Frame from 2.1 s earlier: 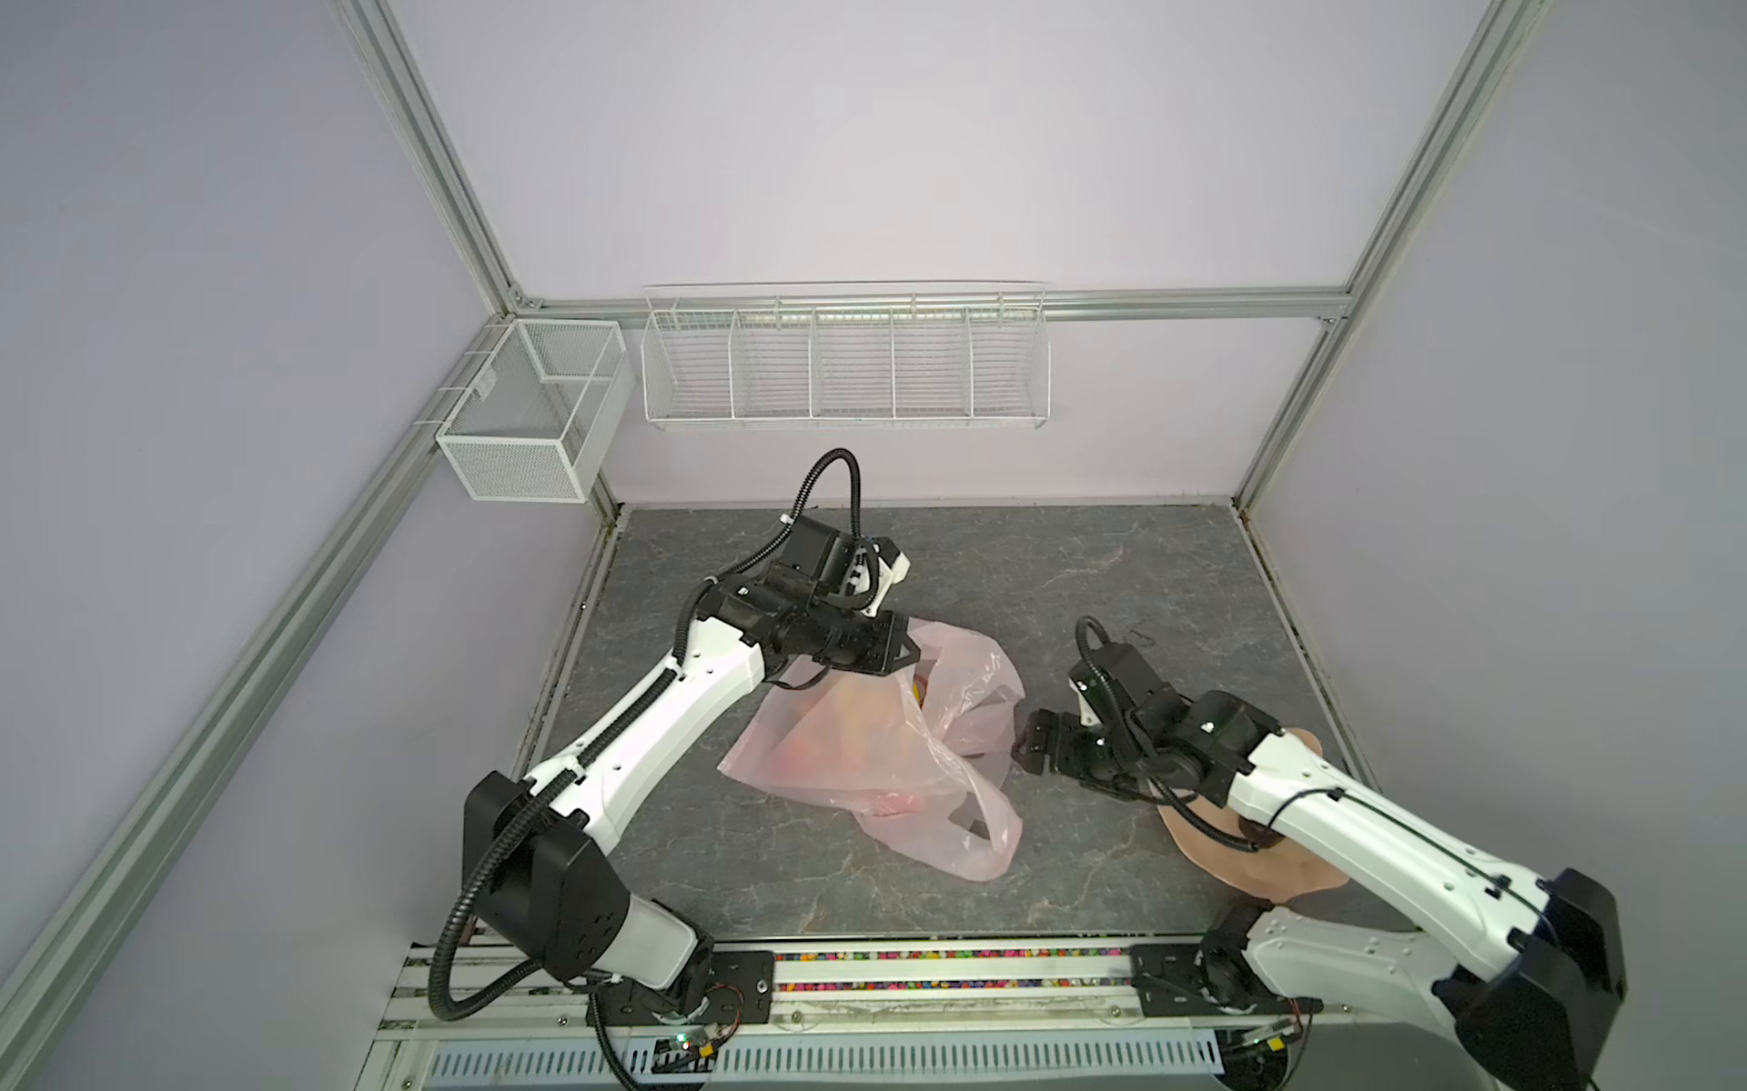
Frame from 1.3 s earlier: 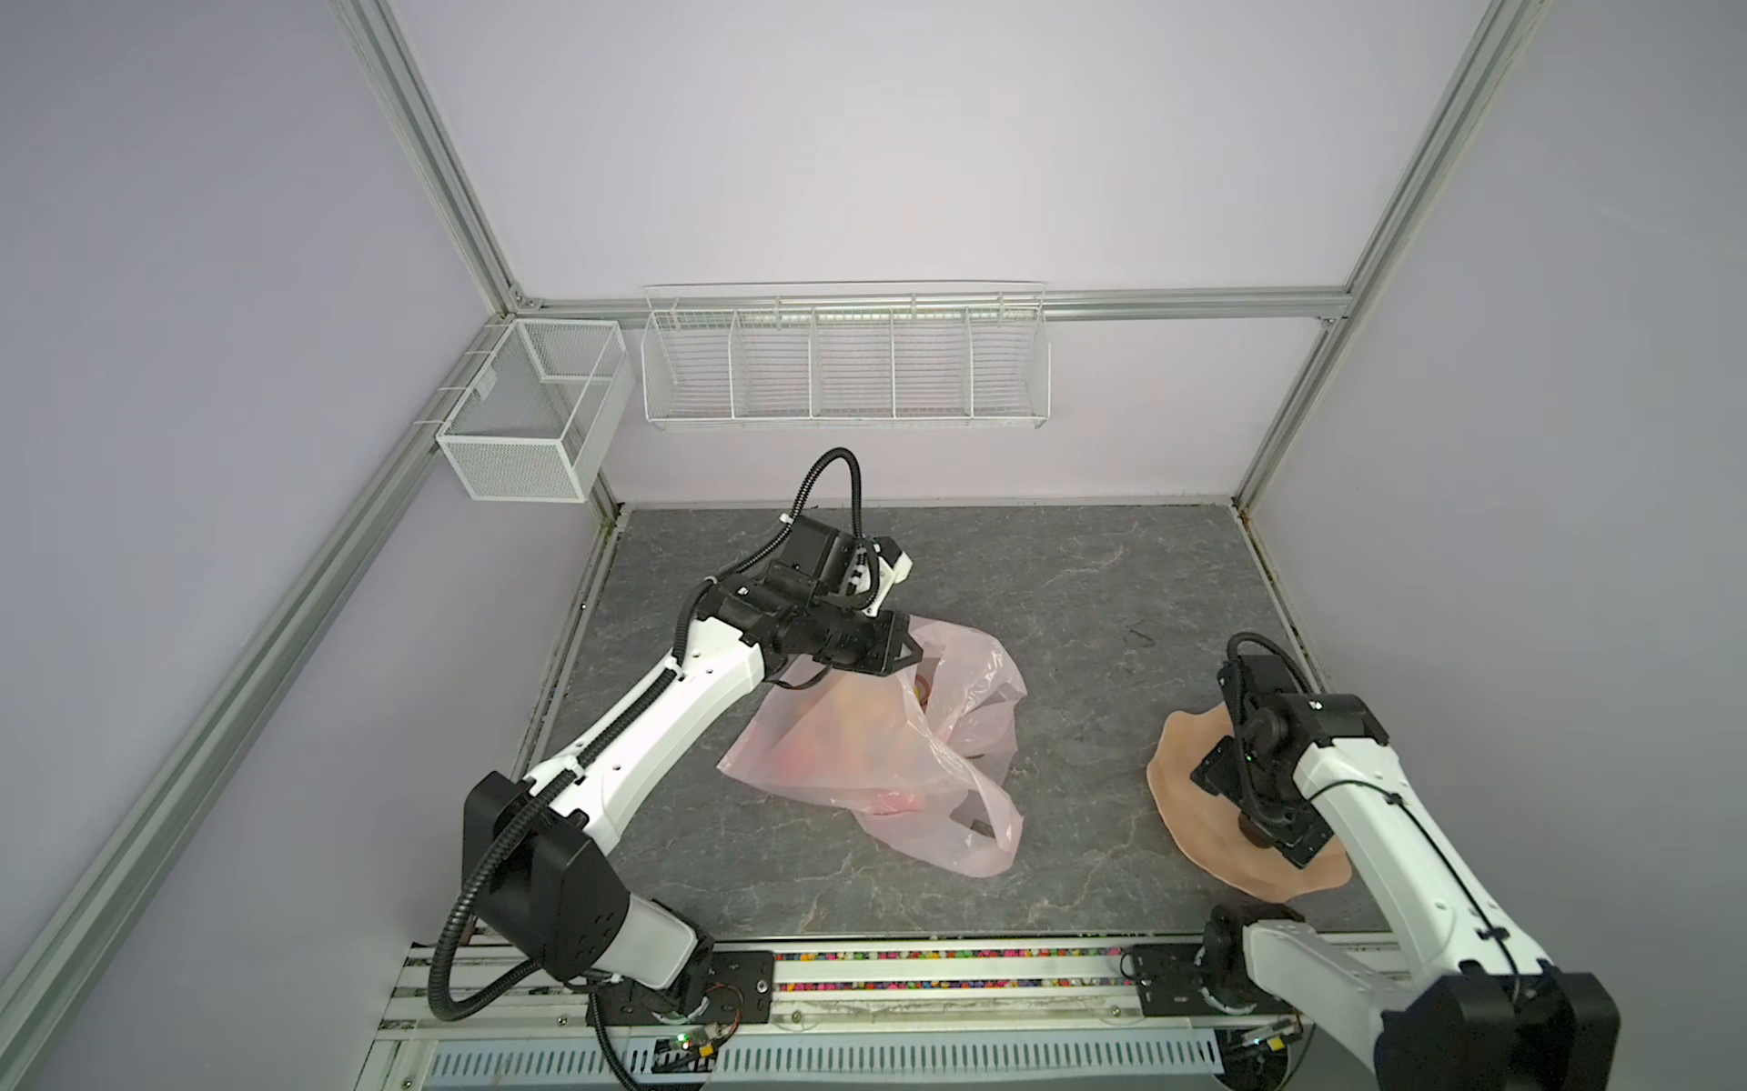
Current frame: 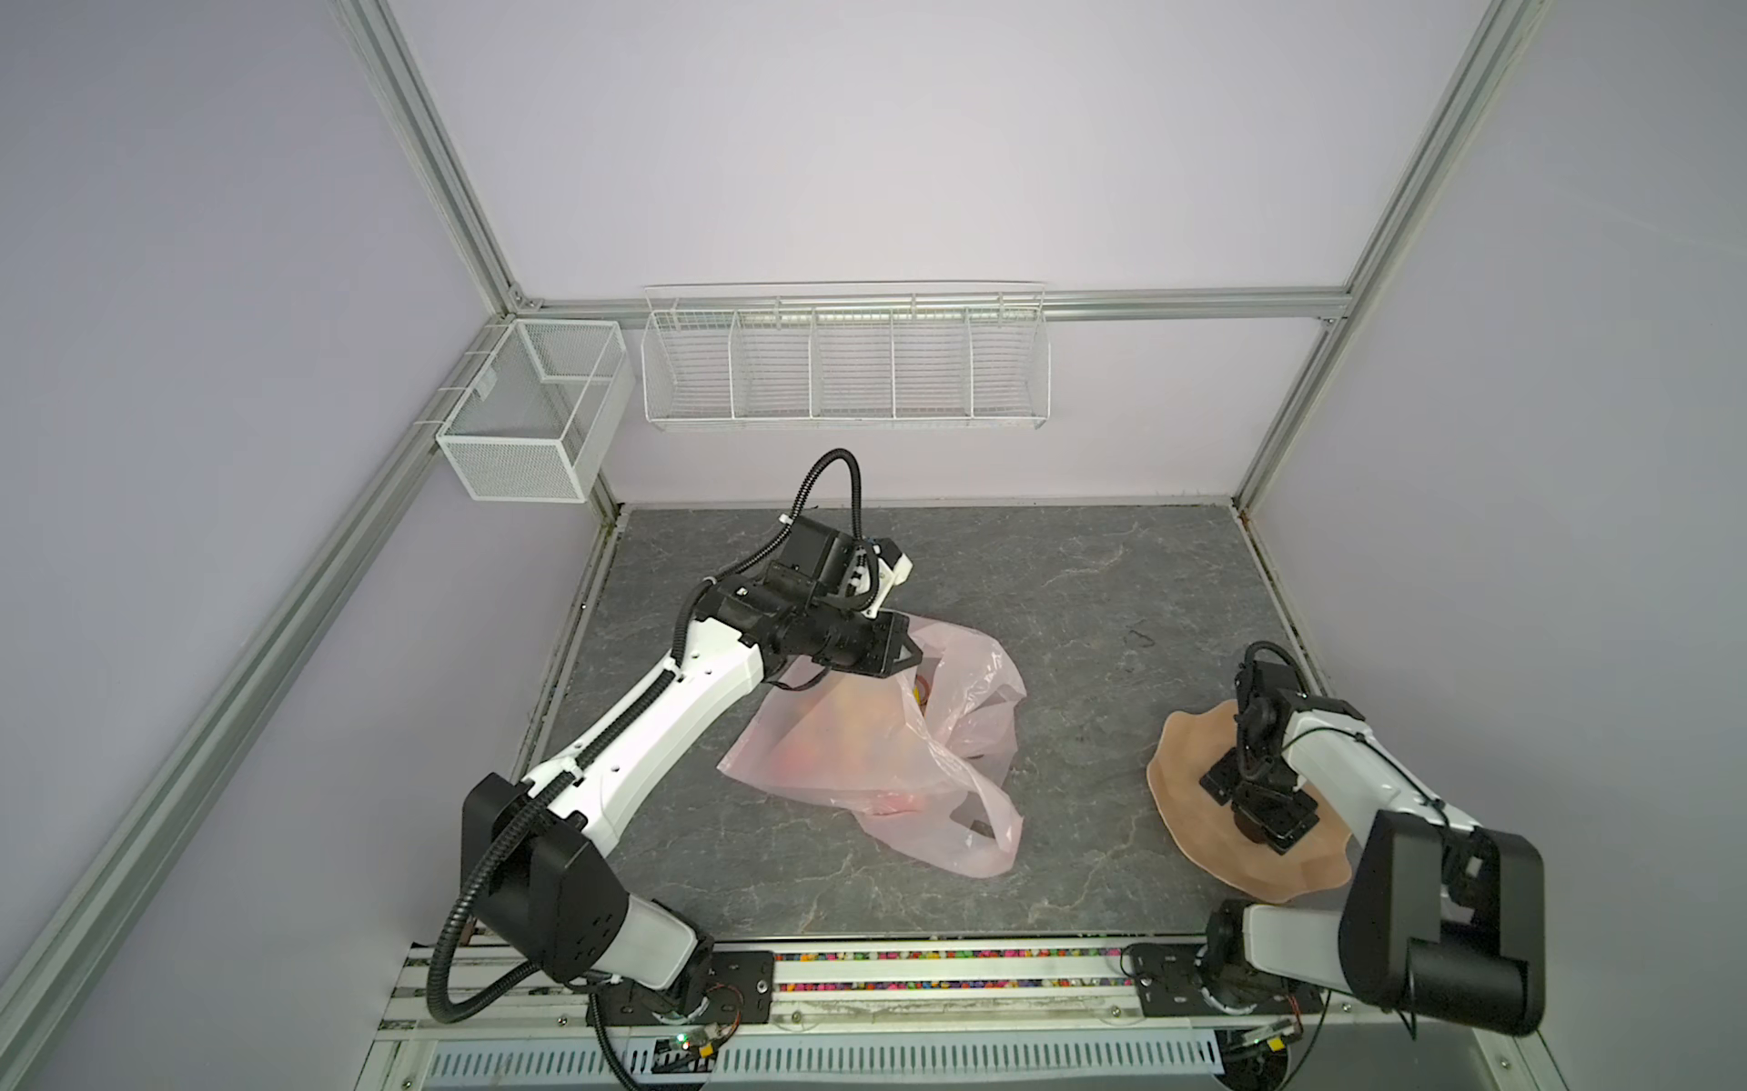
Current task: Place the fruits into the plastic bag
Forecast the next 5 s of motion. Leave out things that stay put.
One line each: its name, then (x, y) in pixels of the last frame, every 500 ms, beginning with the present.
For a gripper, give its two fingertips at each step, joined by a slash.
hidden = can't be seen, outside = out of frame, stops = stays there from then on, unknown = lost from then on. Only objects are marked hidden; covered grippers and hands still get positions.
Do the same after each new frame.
dark avocado: (1256, 821) (1250, 802) (1228, 766) (1171, 732) (1061, 704) (939, 706) hidden hidden hidden hidden hidden
left gripper: (920, 657)/(920, 649) (920, 657)/(920, 649) (920, 657)/(920, 649) (920, 657)/(920, 649) (920, 657)/(920, 649) (920, 657)/(920, 649) (920, 657)/(920, 649) (912, 663)/(912, 655) (898, 682)/(898, 674) stops
right gripper: (1209, 786)/(1283, 848) (1217, 777)/(1272, 832) (1206, 750)/(1248, 794) (1158, 718)/(1183, 757) (1054, 687)/(1067, 729) (927, 686)/(937, 729) (893, 682)/(901, 717) (901, 687)/(920, 723) (909, 706)/(928, 745) (930, 704)/(946, 741) (931, 707)/(946, 743)

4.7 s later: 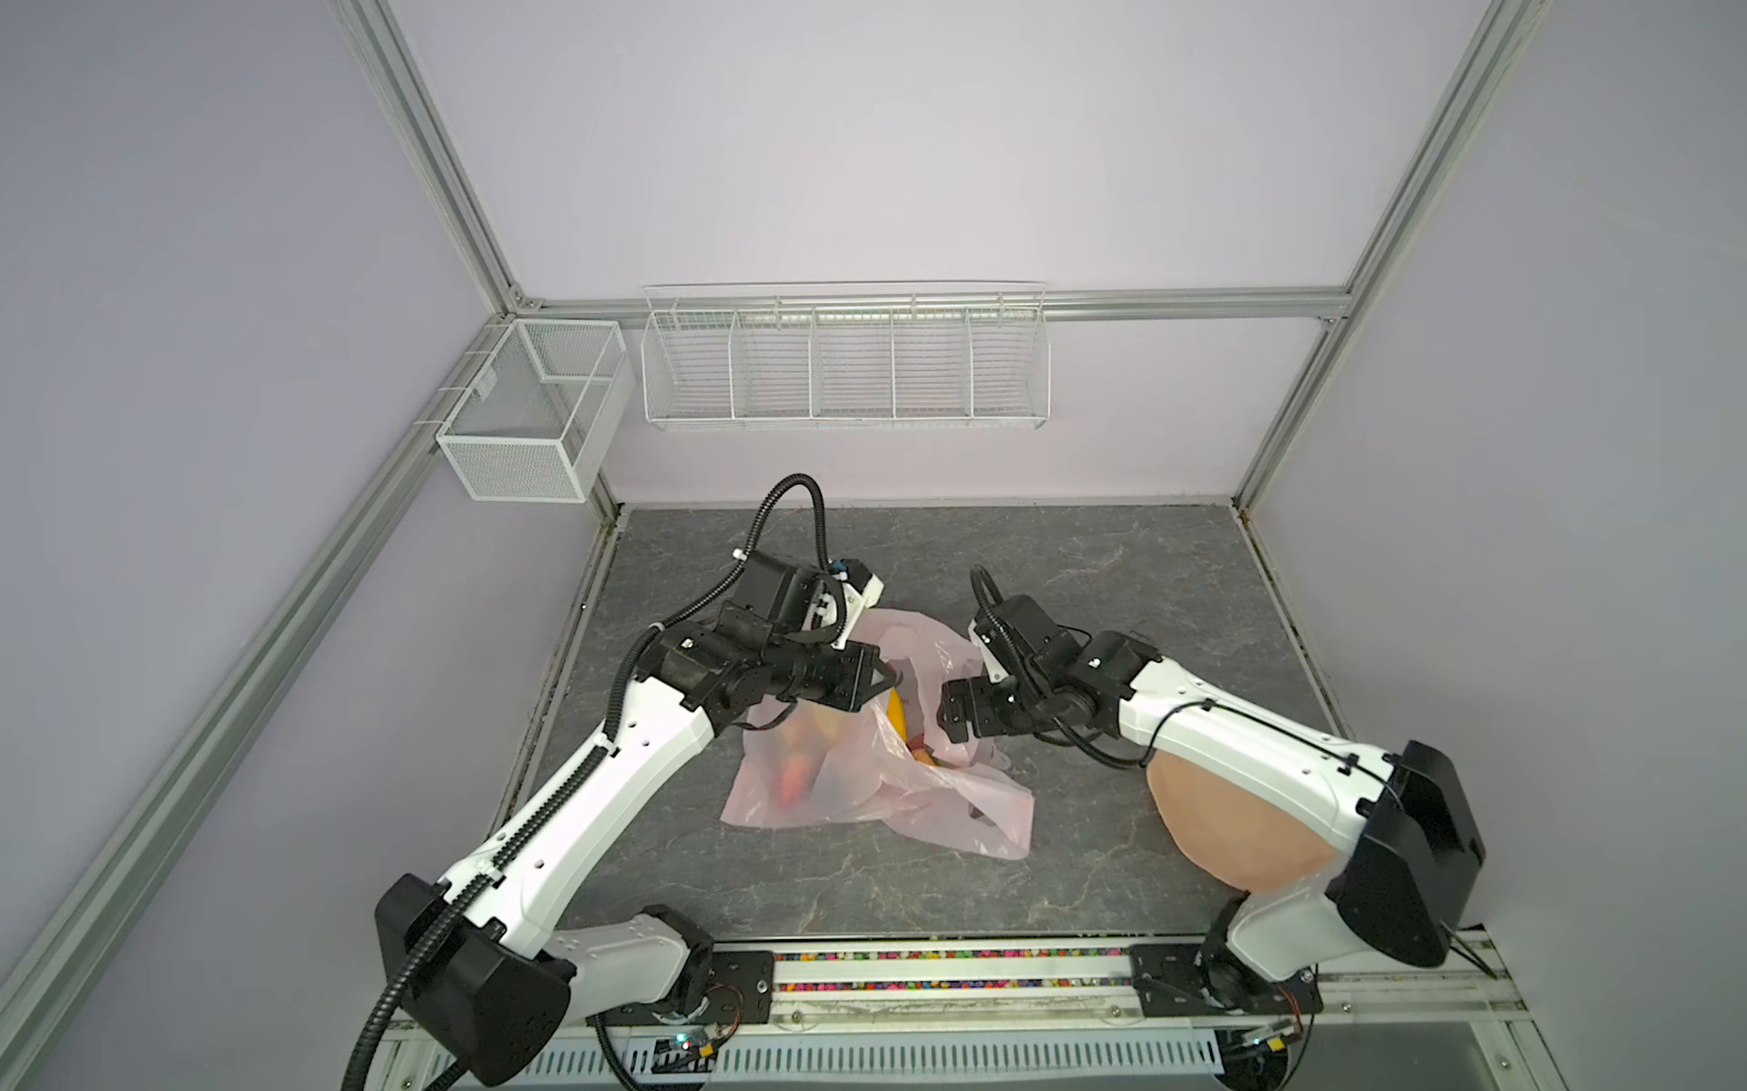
left gripper: (895, 685)/(895, 676) (896, 685)/(896, 676) (897, 685)/(897, 676) (898, 685)/(898, 677) (900, 687)/(900, 678) (918, 706)/(922, 694) (947, 736)/(957, 718) (972, 836)/(1003, 810) (990, 864)/(1030, 847) (994, 854)/(1032, 847) (1000, 837)/(1023, 830)
right gripper: (939, 704)/(953, 739) (926, 710)/(941, 746) (914, 715)/(929, 753) (910, 718)/(925, 756) (940, 710)/(953, 742) (956, 704)/(966, 728) (962, 699)/(971, 715) (968, 679)/(976, 690) stops

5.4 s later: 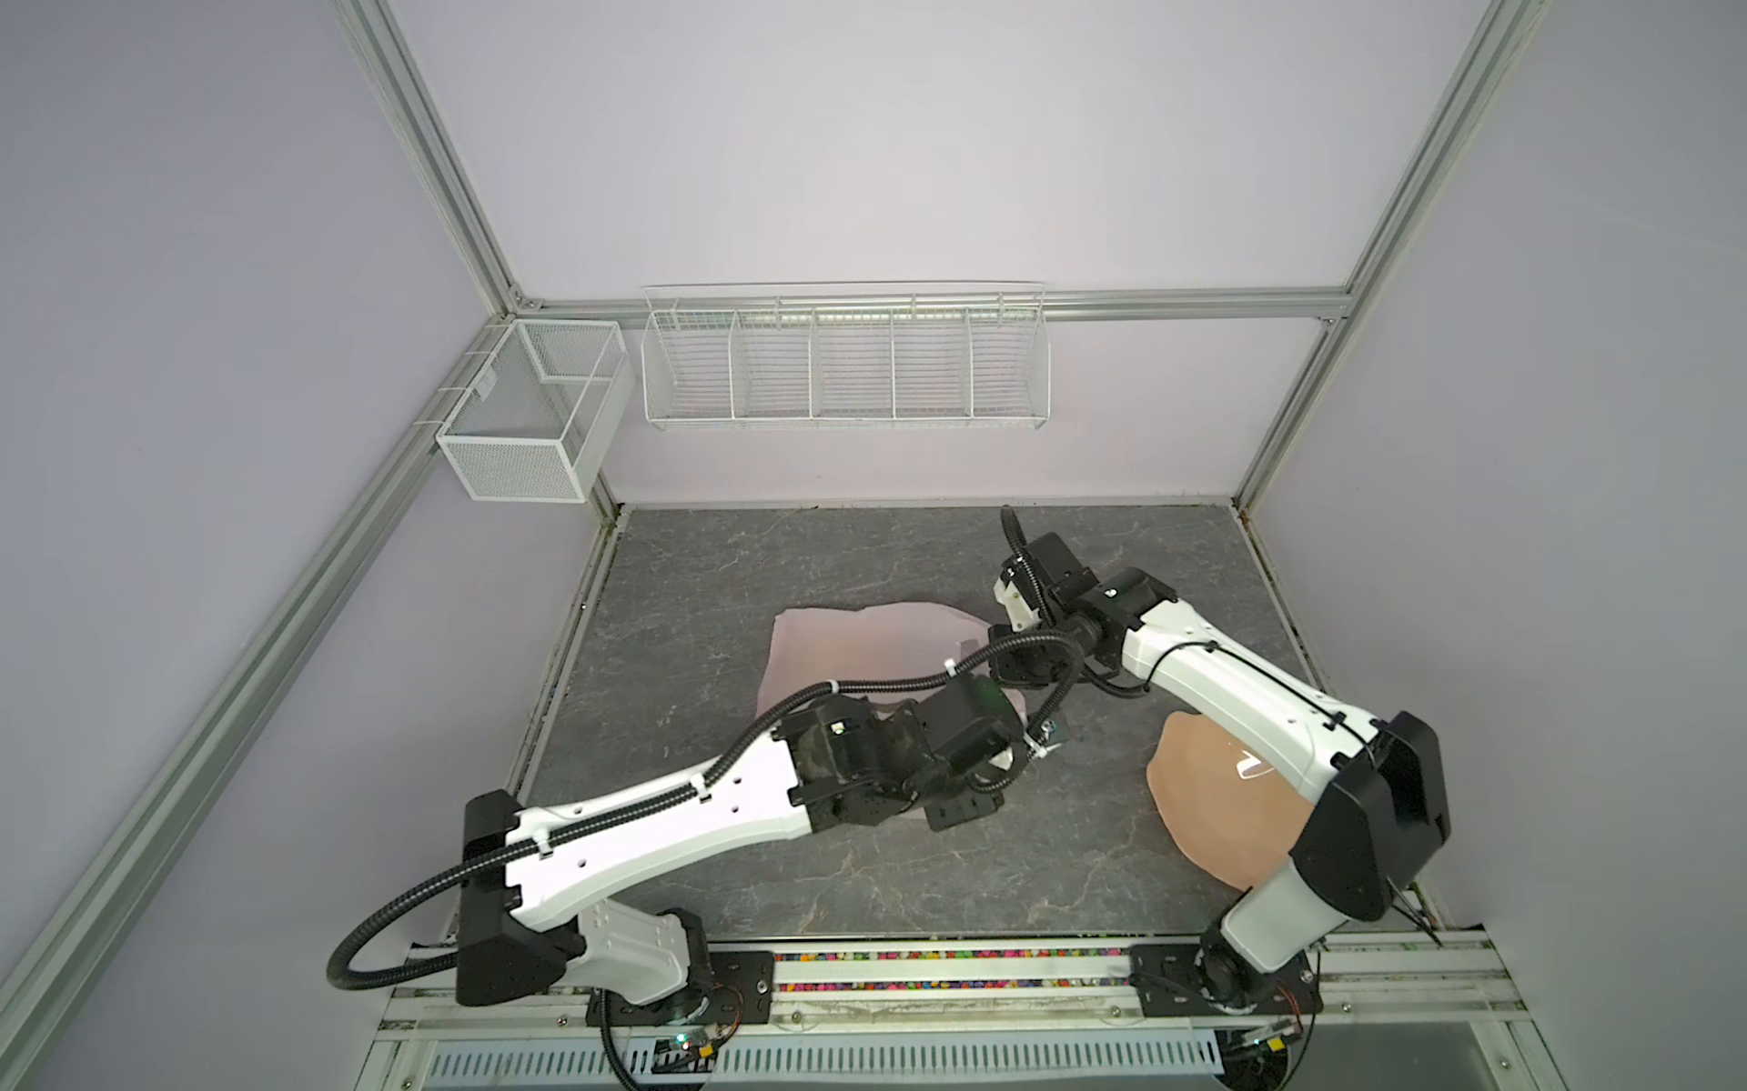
pink plastic bag: (882, 693) (944, 698) (999, 649) (958, 643) (939, 636) (942, 636) (950, 663) stops
left gripper: (983, 813)/(999, 802) (898, 685)/(906, 674) (852, 554)/(857, 543) (826, 554)/(830, 543) (816, 548)/(822, 537) (811, 535)/(830, 496) (803, 488)/(819, 439) (802, 510)/(818, 464) (792, 551)/(808, 507) (786, 556)/(803, 513) (783, 565)/(800, 521)
right gripper: (991, 660)/(999, 671) (1065, 611)/(1070, 622) (1130, 578)/(1136, 589) (1079, 574)/(1085, 585) (1059, 584)/(1065, 595) (1062, 565)/(1073, 584) (1155, 548)/(1171, 573) (1147, 645)/(1174, 664) (1117, 747)/(1168, 764) (1122, 761)/(1160, 777) (1108, 769)/(1149, 783)

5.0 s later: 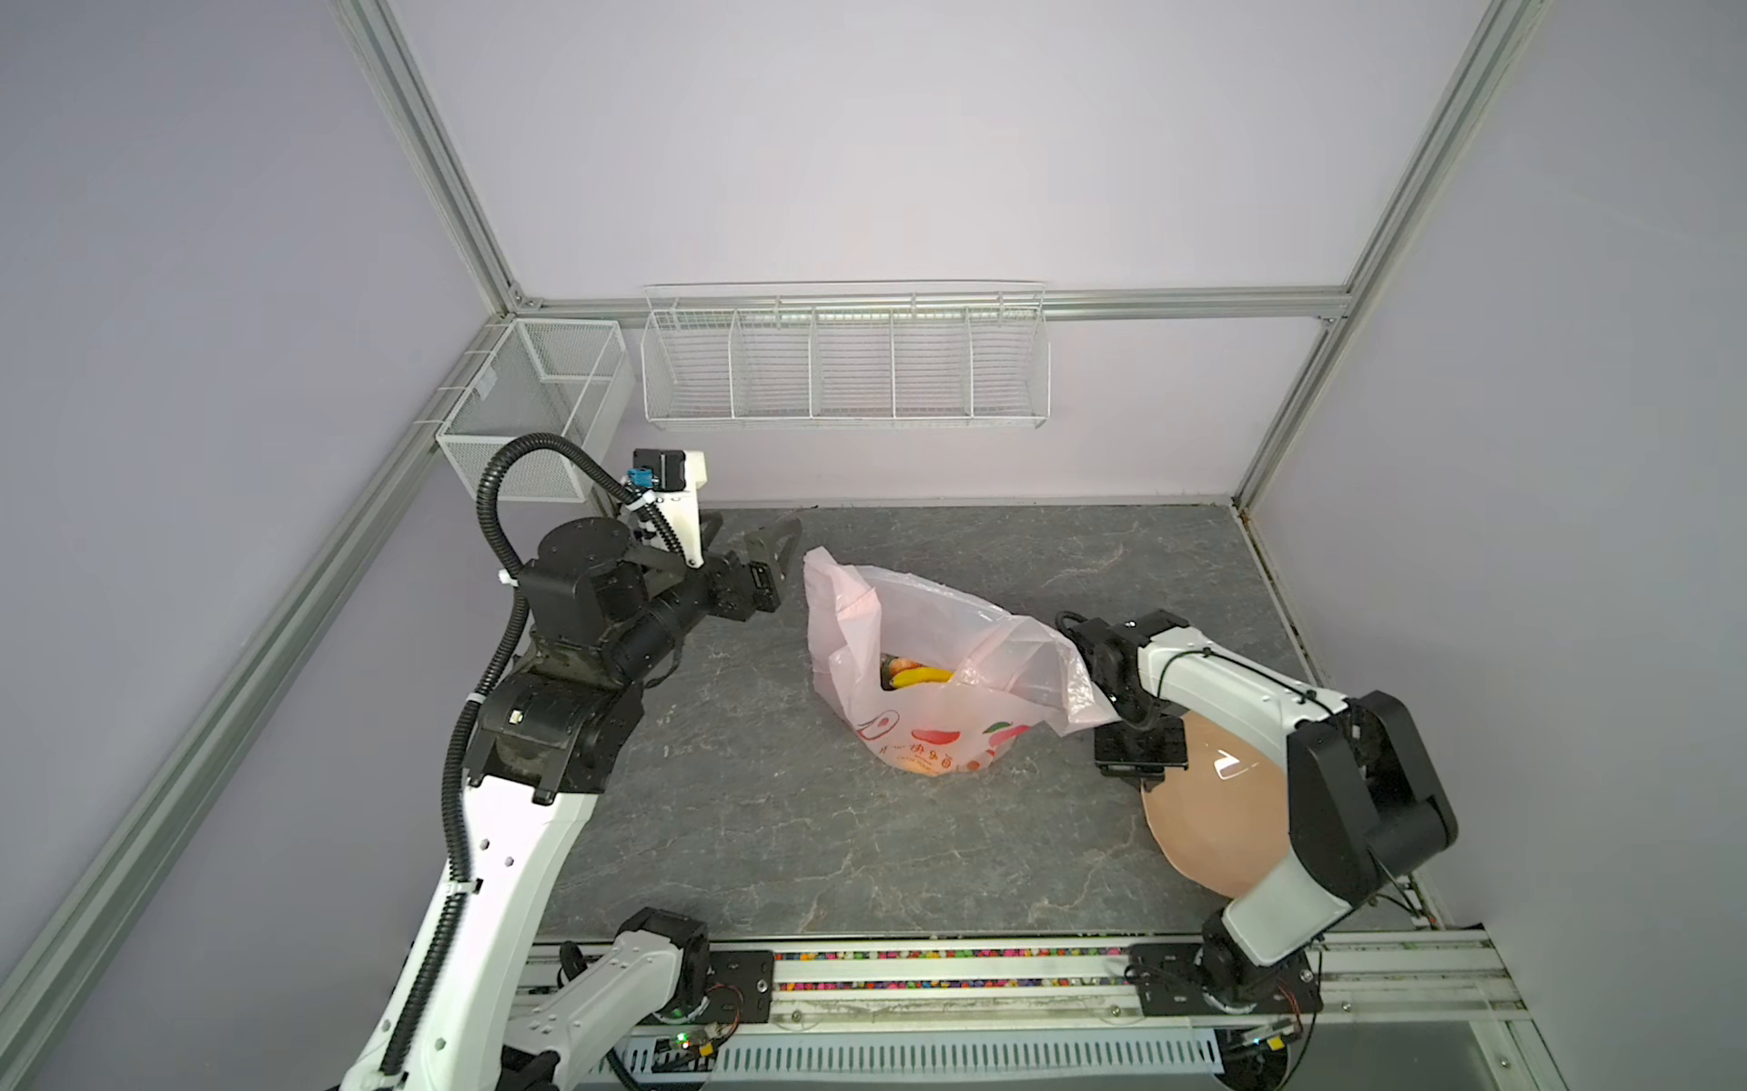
pink plastic bag: (944, 668) (914, 671) (895, 674) (923, 671) (923, 685) stops
peach scalloped plate: (1239, 802) (1155, 816) (1103, 813) stops
left gripper: (783, 565)/(800, 521) (783, 578)/(800, 535) (783, 586)/(803, 543) (792, 606)/(808, 562) (788, 634)/(800, 595) (765, 652)/(768, 612) (736, 648)/(721, 607) (722, 698)/(703, 655) (735, 692)/(718, 651) (742, 679)/(729, 641) (742, 674)/(731, 635)
right gripper: (1108, 769)/(1149, 783) (1035, 780)/(1073, 791) (983, 780)/(1024, 791) (1024, 734)/(1086, 756) (1075, 705)/(1107, 700) (1119, 681)/(1139, 669) (1146, 655)/(1167, 651) (1137, 687)/(1152, 659) (1119, 674)/(1130, 634) (1120, 670)/(1131, 627) (1133, 700)/(1142, 659)

